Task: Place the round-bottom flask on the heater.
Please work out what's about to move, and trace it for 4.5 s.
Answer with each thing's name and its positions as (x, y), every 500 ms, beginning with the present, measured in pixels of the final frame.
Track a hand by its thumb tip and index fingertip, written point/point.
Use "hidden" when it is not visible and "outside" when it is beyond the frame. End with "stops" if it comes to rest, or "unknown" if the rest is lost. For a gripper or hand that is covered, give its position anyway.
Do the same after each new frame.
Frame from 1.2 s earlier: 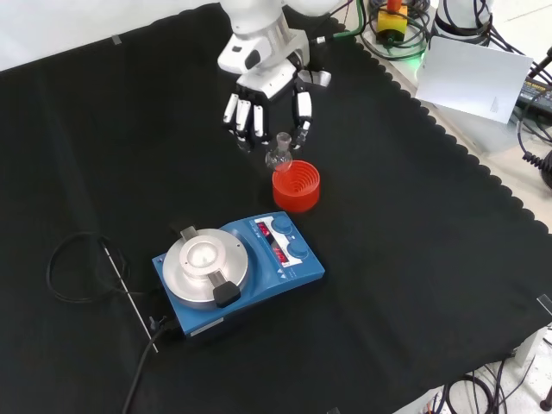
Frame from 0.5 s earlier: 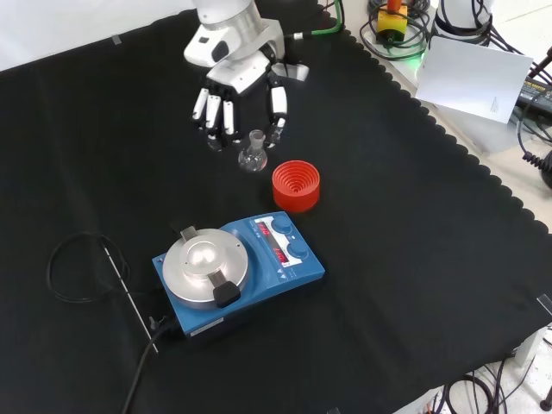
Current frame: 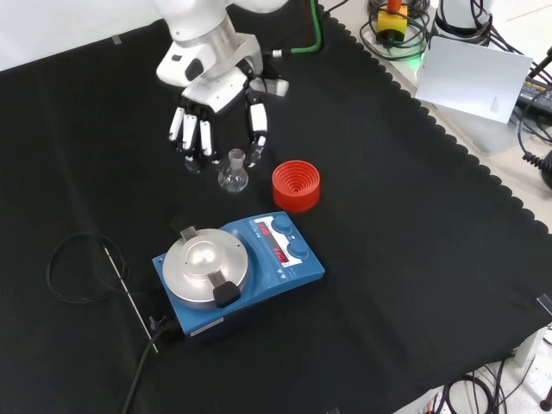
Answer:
clear glass round-bottom flask: (234, 174) (223, 194) (211, 215) (208, 224) (206, 233) (203, 241) (204, 244) (204, 247) stops
five-fingered robot hand: (250, 163)/(222, 164) (239, 183)/(210, 185) (228, 203)/(198, 207) (225, 212)/(195, 216) (222, 221)/(192, 226) (219, 229)/(189, 235) (219, 231)/(190, 238) (221, 233)/(191, 241) (217, 232)/(181, 246) (221, 227)/(181, 241)

